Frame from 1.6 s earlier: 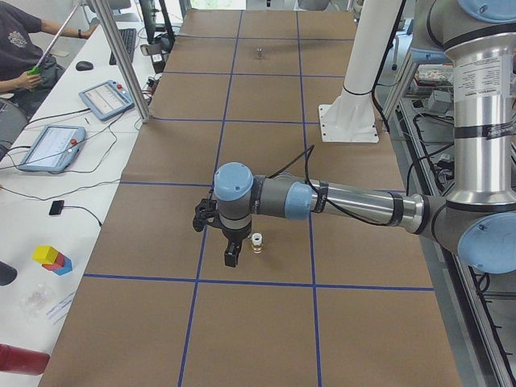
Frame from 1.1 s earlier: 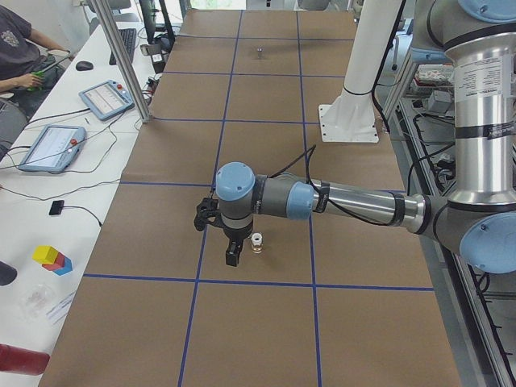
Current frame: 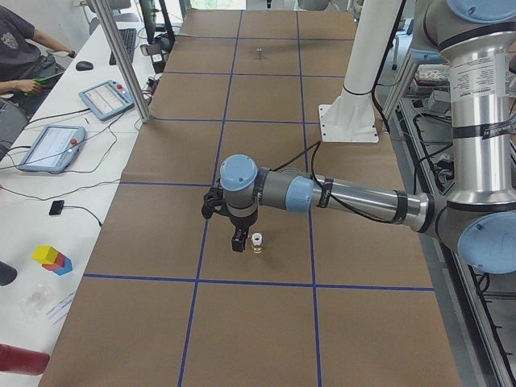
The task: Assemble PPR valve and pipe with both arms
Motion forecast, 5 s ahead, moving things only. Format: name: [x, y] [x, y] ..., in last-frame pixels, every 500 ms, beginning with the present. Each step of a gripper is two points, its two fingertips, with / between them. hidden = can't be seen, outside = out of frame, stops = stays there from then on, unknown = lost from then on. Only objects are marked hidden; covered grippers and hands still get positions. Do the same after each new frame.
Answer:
white and brass PPR valve: [256, 243] [256, 243] [256, 243] [256, 243] [256, 243] [256, 243] [254, 221] [248, 183] [243, 145] [241, 123] [241, 114]
robot's left gripper: [241, 248]/[249, 222] [244, 245]/[252, 222] [248, 251]/[255, 229] [257, 253]/[263, 231] [256, 251]/[261, 232] [255, 248]/[260, 231] [255, 241]/[257, 232] [244, 211]/[246, 203] [233, 146]/[235, 139] [243, 110]/[244, 105] [242, 106]/[242, 101]

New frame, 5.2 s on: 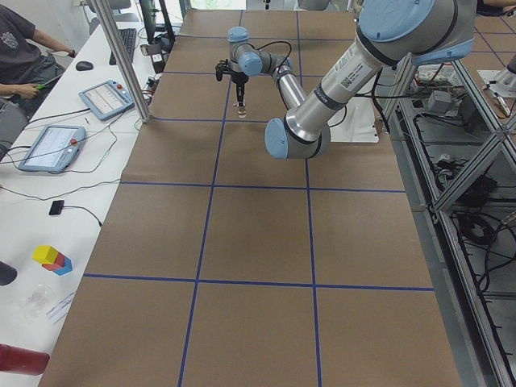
robot's left gripper: [241, 106]/[242, 101] [242, 107]/[242, 102] [243, 110]/[243, 106] [243, 110]/[244, 106] [243, 110]/[243, 106] [242, 111]/[243, 106] [242, 111]/[242, 106] [241, 112]/[242, 102] [243, 109]/[244, 97] [247, 116]/[248, 103] [244, 124]/[247, 110]
robot's right gripper: [268, 10]/[266, 3] [268, 10]/[266, 3] [268, 10]/[266, 3] [268, 10]/[266, 4] [268, 10]/[266, 4] [268, 10]/[266, 4] [268, 10]/[266, 4] [268, 10]/[266, 4] [267, 13]/[265, 7] [267, 27]/[264, 21] [266, 40]/[264, 35]

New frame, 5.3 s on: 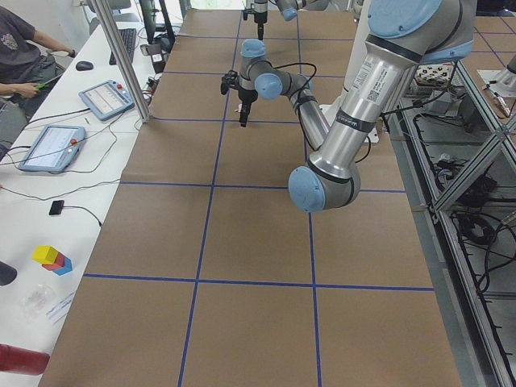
robot's left gripper: [243, 127]/[247, 113] [243, 127]/[248, 113] [243, 127]/[248, 113] [243, 127]/[248, 113] [243, 127]/[248, 113] [243, 127]/[248, 113] [243, 127]/[247, 113] [243, 134]/[248, 120] [240, 148]/[246, 134] [237, 159]/[245, 145] [236, 161]/[245, 146]
robot's right gripper: [261, 47]/[261, 40] [258, 51]/[260, 44] [258, 53]/[259, 48] [259, 53]/[260, 48] [260, 54]/[260, 50] [260, 54]/[261, 51] [259, 53]/[259, 51] [245, 58]/[246, 56] [238, 78]/[240, 76] [239, 92]/[242, 89] [240, 97]/[243, 94]

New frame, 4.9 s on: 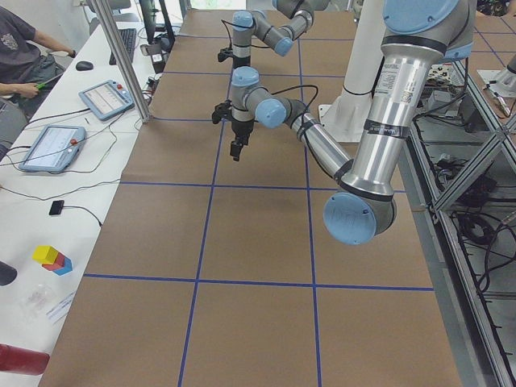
robot's right gripper: [240, 96]/[242, 94] [241, 99]/[243, 96] [240, 99]/[243, 96] [240, 99]/[243, 97] [240, 100]/[243, 98] [240, 102]/[243, 99] [241, 103]/[243, 100] [241, 103]/[243, 100] [239, 103]/[244, 97] [237, 87]/[245, 80] [241, 52]/[246, 45]

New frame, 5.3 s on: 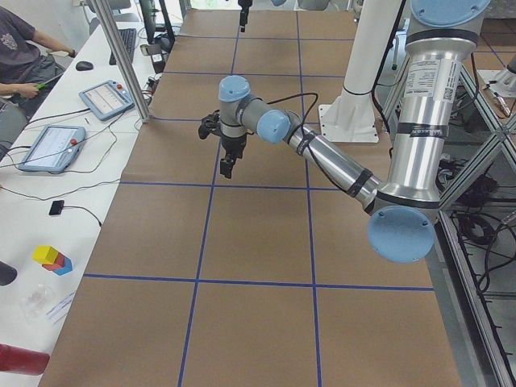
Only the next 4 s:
robot's left gripper: [228, 176]/[239, 158] [231, 207]/[244, 186] [234, 220]/[246, 198] [235, 226]/[246, 203] [235, 232]/[246, 209] [233, 235]/[241, 208] [230, 240]/[238, 214] stops
robot's right gripper: [243, 34]/[246, 27] [246, 12]/[246, 5] [249, 10]/[248, 3] stops

